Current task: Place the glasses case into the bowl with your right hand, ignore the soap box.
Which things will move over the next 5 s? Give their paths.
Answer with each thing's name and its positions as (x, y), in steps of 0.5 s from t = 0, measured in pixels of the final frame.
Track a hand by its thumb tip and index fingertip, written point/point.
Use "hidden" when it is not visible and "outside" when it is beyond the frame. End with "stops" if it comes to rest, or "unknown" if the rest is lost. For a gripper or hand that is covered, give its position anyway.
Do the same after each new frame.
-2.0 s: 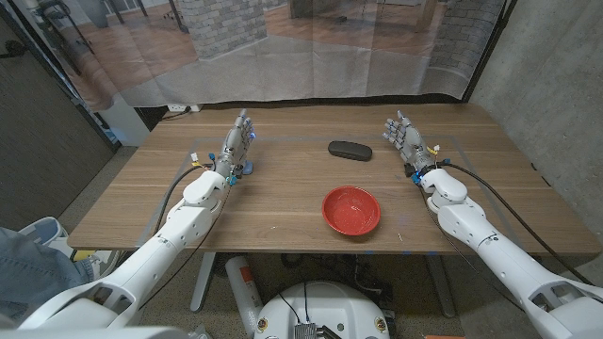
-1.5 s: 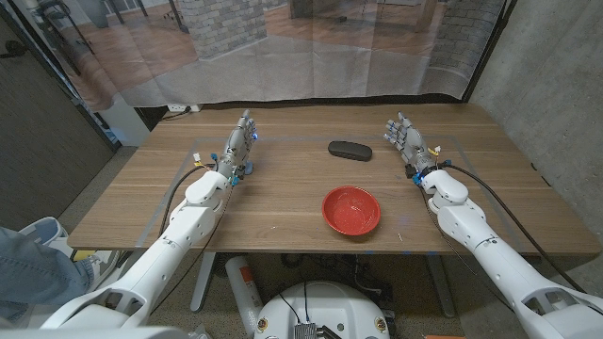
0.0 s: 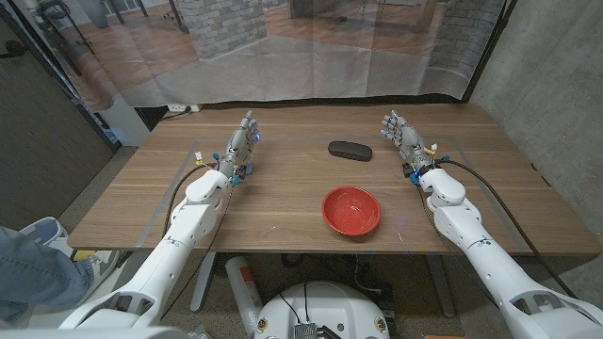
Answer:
right robot hand: (393, 110)/(384, 117) (391, 110)/(384, 116) (387, 111)/(383, 115) (383, 113)/(382, 114) (378, 115)/(381, 112) (373, 117)/(379, 111) (369, 120)/(376, 111) (366, 122)/(374, 111) (364, 127)/(372, 111) (362, 133)/(370, 113) (362, 136)/(368, 114)

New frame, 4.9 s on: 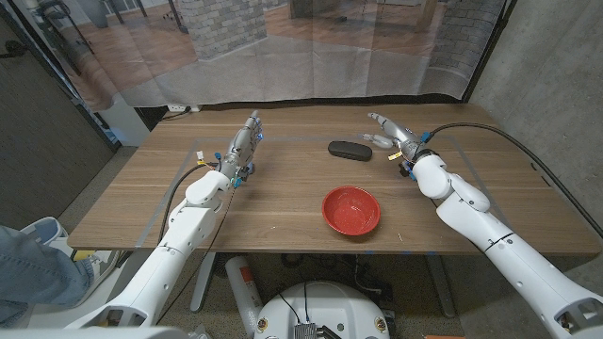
right robot hand: (363, 136)/(368, 114) (360, 138)/(367, 116) (356, 141)/(365, 118) (353, 144)/(364, 121) (352, 147)/(362, 124) (351, 150)/(361, 127) (349, 152)/(360, 130) (348, 154)/(359, 132) (348, 156)/(358, 135) (348, 159)/(359, 139) (350, 161)/(361, 141)

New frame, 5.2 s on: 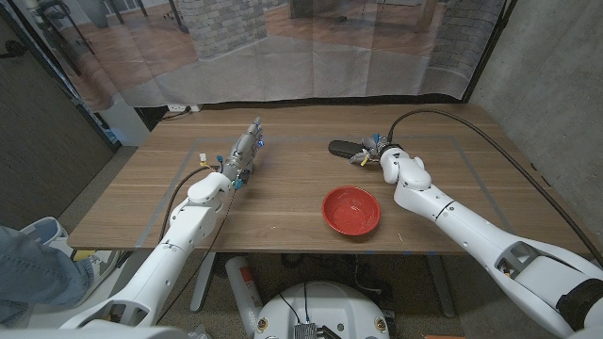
black glasses case: (350, 151) (351, 150) (352, 150) (353, 150) (354, 150) (356, 148) (357, 145) (359, 143) (361, 140) stops
left robot hand: (258, 118)/(260, 124) (261, 118)/(262, 125) (263, 119)/(264, 125) (264, 119)/(265, 126) (265, 117)/(266, 124) (266, 116)/(267, 123) (266, 115)/(268, 122) (267, 114)/(269, 121) stops
right robot hand: (351, 161)/(362, 141) (351, 160)/(363, 142) (351, 160)/(364, 143) (351, 159)/(365, 143) (352, 160)/(366, 144) (354, 157)/(369, 141) (356, 155)/(371, 139) (358, 153)/(374, 136) stops

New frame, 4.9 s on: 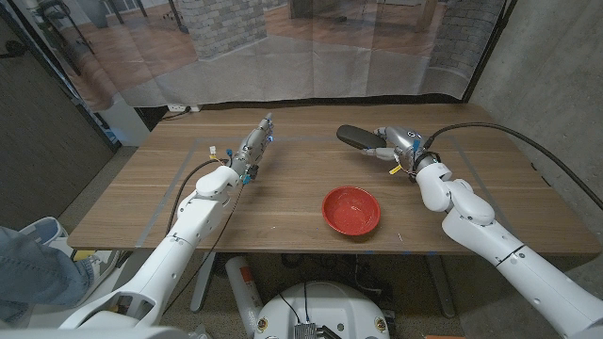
black glasses case: (362, 138) (364, 139) (365, 141) (366, 143) (365, 146) (365, 150) (365, 154) (367, 159) (368, 164) (369, 169) (370, 174)
right robot hand: (362, 152)/(374, 132) (364, 153)/(375, 132) (366, 155)/(377, 134) (367, 157)/(378, 136) (367, 161)/(378, 137) (368, 165)/(377, 140) (368, 169)/(377, 144) (369, 174)/(378, 148) (371, 179)/(379, 153) (372, 185)/(381, 157) (373, 190)/(381, 162)

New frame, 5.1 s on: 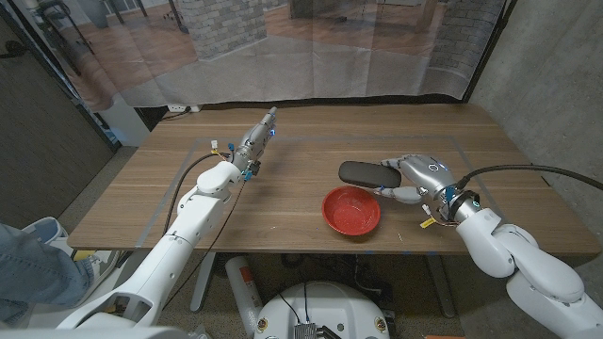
black glasses case: (370, 175) (368, 181) (367, 187) (366, 192) (364, 198) (362, 199) (360, 200) (358, 202) (358, 203) (360, 206) (363, 208)
right robot hand: (373, 191)/(381, 163) (373, 196)/(379, 168) (373, 201)/(376, 173) (373, 207)/(374, 179) (372, 212)/(372, 184) (370, 213)/(368, 185) (368, 214)/(365, 186) (367, 215)/(362, 186) stops

